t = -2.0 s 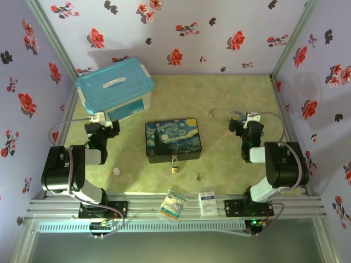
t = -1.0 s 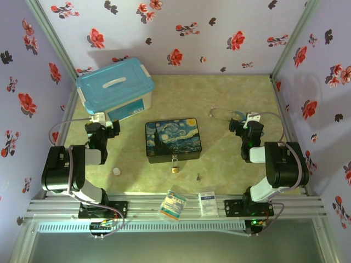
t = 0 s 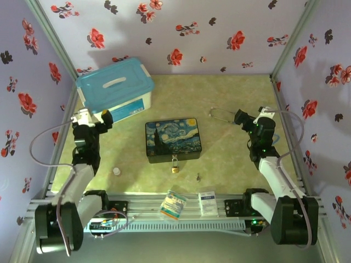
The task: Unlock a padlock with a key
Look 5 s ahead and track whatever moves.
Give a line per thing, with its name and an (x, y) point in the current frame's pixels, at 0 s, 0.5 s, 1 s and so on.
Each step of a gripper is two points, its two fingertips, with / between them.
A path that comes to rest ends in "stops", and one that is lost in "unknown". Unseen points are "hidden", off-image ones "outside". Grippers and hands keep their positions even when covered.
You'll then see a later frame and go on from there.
small metal key: (199, 178) (199, 178) (199, 178) hidden hidden hidden hidden hidden hidden (194, 167) (188, 168)
robot's left gripper: (83, 115)/(103, 109) (104, 125)/(118, 119) (132, 148)/(147, 147) (147, 160)/(161, 160) (158, 159)/(173, 160) (159, 158)/(173, 158) (160, 158)/(173, 158) (160, 158)/(174, 158) (165, 156)/(177, 154) (174, 156)/(184, 151) (187, 157)/(193, 155)
robot's right gripper: (242, 112)/(261, 118) (222, 131)/(237, 137) (204, 158)/(218, 159) (198, 178)/(209, 176) (193, 180)/(201, 178) (195, 180)/(202, 178) (197, 179)/(203, 178) (198, 177)/(199, 177) (203, 174)/(203, 174) (197, 171)/(197, 171) (188, 169)/(188, 169)

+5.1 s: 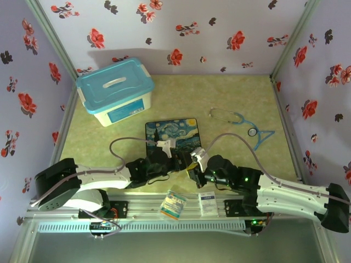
small metal key: (187, 168) hidden (185, 162) (189, 154) (190, 151) (191, 150) (191, 150) (192, 151) (192, 154) (191, 155) (192, 152)
robot's left gripper: (188, 157)/(193, 155) (190, 158)/(191, 158) (187, 157)/(187, 157) (187, 147)/(187, 147) (190, 143)/(190, 143) (191, 143)/(191, 143) (191, 143)/(191, 143) (187, 143)/(189, 142) (189, 146)/(192, 146) (192, 146)/(192, 146) (189, 143)/(189, 143)
robot's right gripper: (188, 169)/(188, 169) (189, 166)/(189, 166) (185, 168)/(194, 161) (186, 160)/(191, 157) (189, 156)/(192, 153) (190, 152)/(191, 151) (190, 151)/(190, 151) (194, 152)/(194, 152) (194, 155)/(194, 155) (195, 154)/(195, 154) (194, 154)/(198, 152)

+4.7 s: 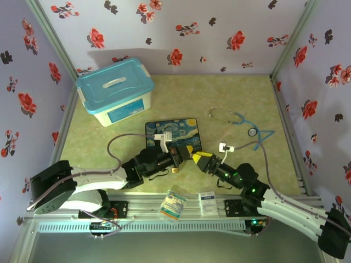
small metal key: (192, 155) (191, 150) (190, 146) (190, 145) (190, 144) (190, 144) (190, 144) (191, 146) (194, 149) (196, 153) (197, 155)
robot's left gripper: (191, 146)/(191, 146) (189, 139)/(189, 139) (189, 137)/(189, 137) (189, 136)/(189, 136) (190, 137)/(190, 137) (189, 137)/(189, 137) (189, 136)/(189, 136) (190, 138)/(190, 138) (179, 138)/(183, 136) (166, 158)/(178, 155) (166, 166)/(179, 166)
robot's right gripper: (194, 155)/(197, 153) (195, 151)/(196, 150) (193, 147)/(193, 147) (193, 146)/(193, 145) (190, 144)/(190, 144) (192, 144)/(191, 144) (192, 144)/(191, 144) (193, 146)/(193, 146) (197, 149)/(197, 149) (199, 153)/(199, 153) (199, 156)/(199, 156)

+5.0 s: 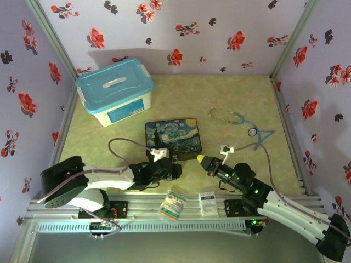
small metal key: (197, 155) (197, 155) (197, 155) (198, 160) (199, 163) (200, 162) (201, 161) (201, 160) (201, 160) (200, 164) (198, 164)
brass padlock: (175, 167) (175, 167) (177, 165) (181, 162) (182, 161) hidden hidden hidden (182, 157) (182, 156) (182, 153)
Starry Night tin box: (173, 140) (173, 140) (173, 140) (174, 140) (174, 139) (174, 137) (173, 134) (173, 134) (173, 134) (173, 134) (172, 132)
robot's left gripper: (166, 166)/(179, 166) (171, 166)/(180, 167) (175, 167)/(180, 167) (181, 163)/(183, 163) (181, 162)/(183, 162) (174, 161)/(184, 160) (181, 153)/(187, 151) (184, 154)/(188, 153) (184, 156)/(187, 156) (184, 156)/(186, 156) (185, 153)/(186, 153)
robot's right gripper: (199, 156)/(199, 156) (199, 156)/(199, 156) (200, 156)/(200, 156) (200, 159)/(200, 159) (202, 163)/(202, 163) (203, 164)/(203, 164) (203, 162)/(203, 162) (204, 161)/(204, 161) (204, 161)/(204, 161) (202, 170)/(202, 170) (200, 162)/(200, 162)

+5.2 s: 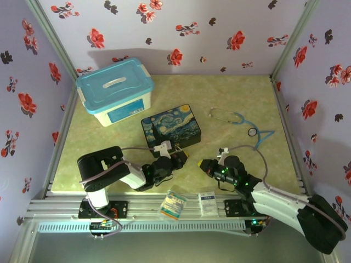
small metal key: (198, 163) (194, 159) (190, 156) (193, 157) (190, 157) (189, 156) (188, 155) (189, 156) (189, 156) (188, 155) (188, 152)
brass padlock: (182, 152) (182, 152) (182, 151) (180, 150) (180, 149) (180, 148) (180, 148) stops
robot's right gripper: (199, 163)/(199, 163) (195, 162)/(195, 162) (191, 156)/(191, 156) (194, 157)/(194, 157) (192, 158)/(192, 158) (191, 157)/(191, 157) (190, 157)/(190, 157) (191, 157)/(191, 157) (191, 157)/(191, 157) (190, 156)/(190, 156) (190, 153)/(190, 153)

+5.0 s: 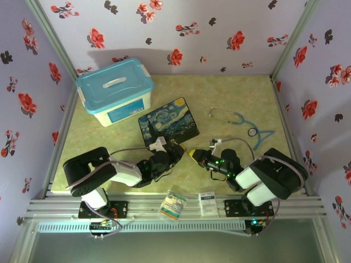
small metal key: (188, 152) (189, 151) (189, 151) (191, 150) (191, 148) (192, 148) (193, 148) (195, 152) (196, 154) (196, 155) (197, 158)
brass padlock: (179, 146) (181, 145) (181, 145) (183, 144) (184, 144) (185, 144) (186, 144) (187, 147) (187, 147) (187, 148) (188, 151)
Starry Night tin box: (168, 126) (174, 128) (175, 128) (177, 128) (177, 127) (178, 128) (180, 129) (181, 130) (182, 130) stops
robot's left gripper: (183, 147)/(184, 146) (184, 146)/(185, 145) (183, 147)/(184, 146) (188, 143)/(188, 142) (187, 145)/(188, 144) (189, 146)/(189, 145) (190, 146)/(190, 145) (191, 148)/(191, 147) (191, 148)/(192, 147) (193, 152)/(193, 151) (192, 153)/(192, 152)
robot's right gripper: (190, 152)/(190, 152) (191, 152)/(191, 152) (189, 152)/(189, 152) (194, 149)/(194, 149) (194, 149)/(194, 149) (194, 148)/(194, 148) (195, 148)/(196, 149) (196, 152)/(197, 153) (198, 155)/(198, 156) (195, 152)/(195, 152) (199, 156)/(201, 157)

